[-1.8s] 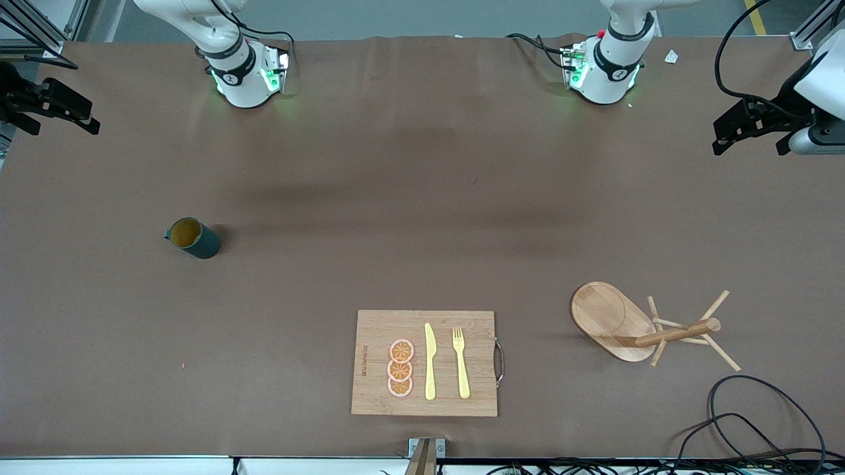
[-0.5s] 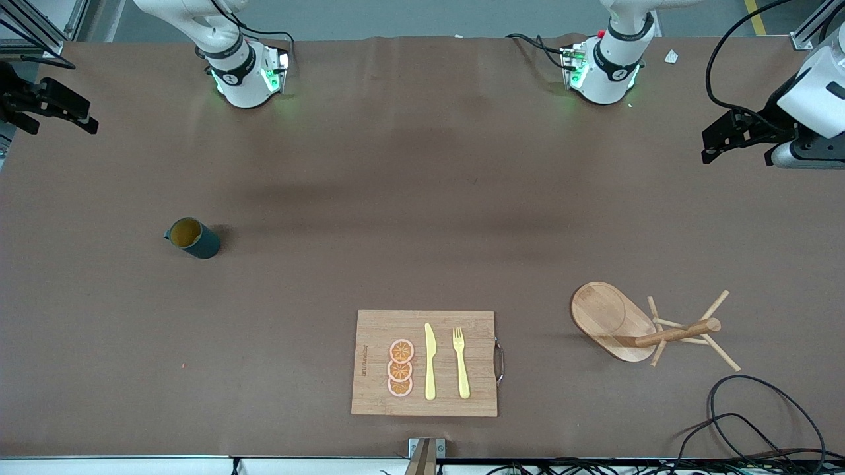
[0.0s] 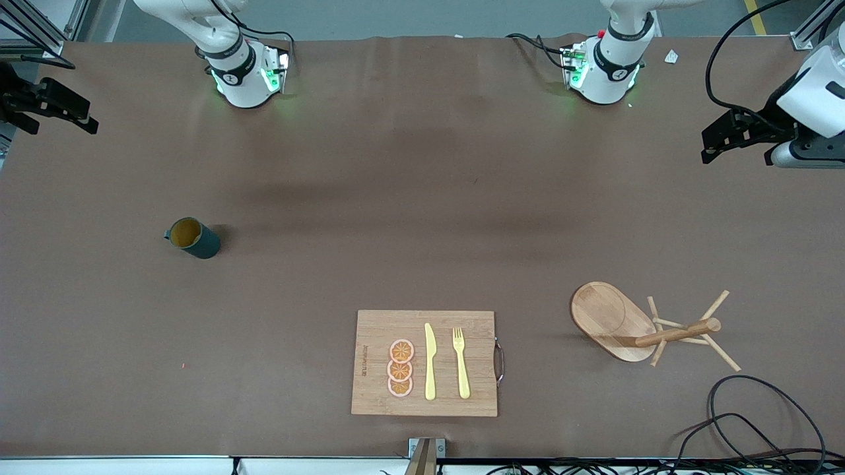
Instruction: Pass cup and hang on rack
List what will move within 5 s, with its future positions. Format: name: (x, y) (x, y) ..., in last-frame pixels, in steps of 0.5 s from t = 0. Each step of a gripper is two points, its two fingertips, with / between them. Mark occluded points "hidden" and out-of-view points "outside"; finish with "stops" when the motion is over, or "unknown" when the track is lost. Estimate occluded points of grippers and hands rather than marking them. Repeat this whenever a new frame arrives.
dark teal cup: (194, 239) (194, 239) (194, 239) (194, 239) (194, 239) (195, 239) (197, 238) (205, 235) (240, 227) (322, 210) (385, 205)
robot's right gripper: (40, 129)/(94, 129) (39, 129)/(93, 128) (58, 157)/(109, 158) (108, 224)/(150, 214) (144, 242)/(176, 222) (155, 251)/(182, 232) (177, 247)/(184, 241) (182, 243)/(183, 242) (221, 231)/(222, 231) (313, 208)/(315, 208) (373, 198)/(374, 198)

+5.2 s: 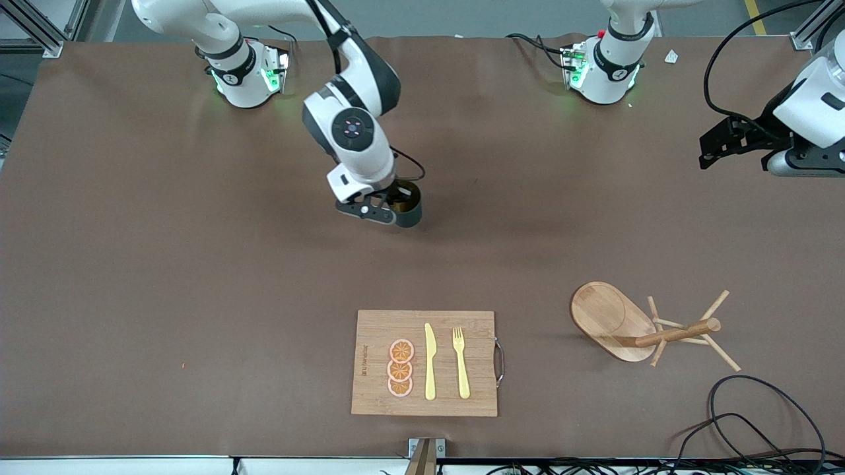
dark teal cup: (404, 205) (426, 211) (432, 210) stops
robot's left gripper: (704, 165)/(761, 166) (674, 184)/(730, 186) (595, 204)/(646, 199) (557, 204)/(605, 195) (542, 205)/(589, 191) (486, 201)/(526, 183) (435, 195)/(468, 173) (403, 194)/(432, 172) (400, 199)/(425, 178) (411, 206)/(429, 190) (419, 205)/(428, 198)
robot's right gripper: (390, 200)/(391, 200) (412, 207)/(413, 207) (418, 206)/(420, 207) (411, 206)/(430, 210) (377, 193)/(415, 198) (259, 222)/(301, 220) (140, 223)/(185, 220) (77, 209)/(124, 207) (73, 211)/(122, 209) (75, 207)/(123, 205) (65, 192)/(115, 192)

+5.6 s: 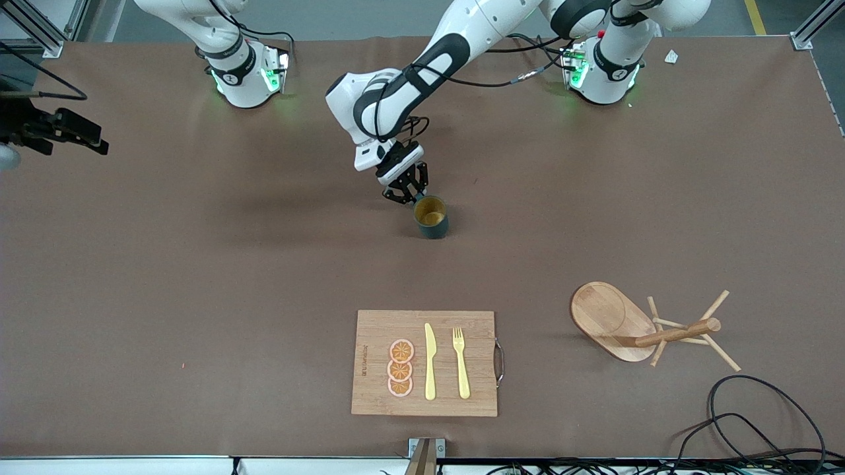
dark teal cup: (430, 218) (436, 219) (468, 219) (520, 245) (569, 272) (605, 299) (623, 314) (635, 322) (645, 325) (654, 328) (657, 327)
robot's left gripper: (420, 207)/(426, 202) (417, 207)/(423, 202) (445, 205)/(451, 197) (498, 227)/(503, 219) (556, 257)/(559, 247) (601, 286)/(601, 275) (633, 309)/(631, 298) (641, 315)/(639, 304) (650, 320)/(648, 309) (662, 323)/(660, 312) (665, 322)/(662, 311)
robot's right gripper: (53, 149)/(104, 149) (46, 138)/(99, 138) (36, 135)/(90, 134) stops

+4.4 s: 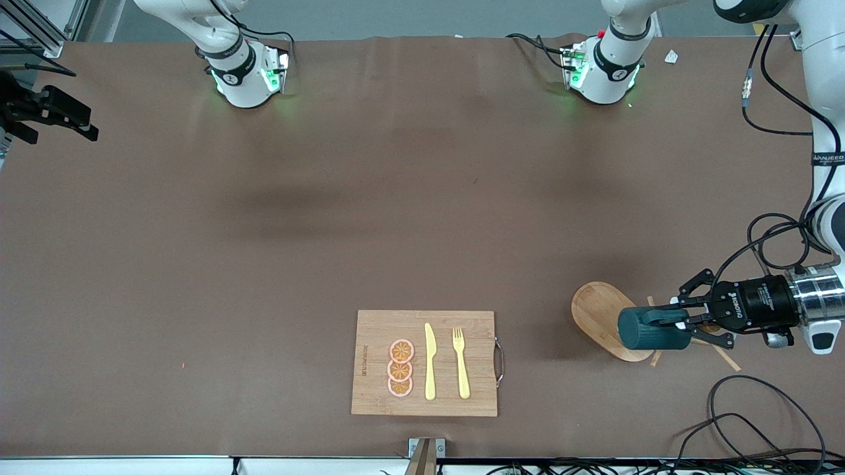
robot's left gripper: (661, 323)/(658, 312) (664, 322)/(661, 311) (667, 321)/(664, 310) (665, 321)/(662, 311) (665, 322)/(662, 311) (672, 329)/(665, 304) (686, 335)/(673, 285) (675, 291)/(673, 245) (642, 235)/(677, 209) (694, 208)/(747, 193) (739, 148)/(795, 139)

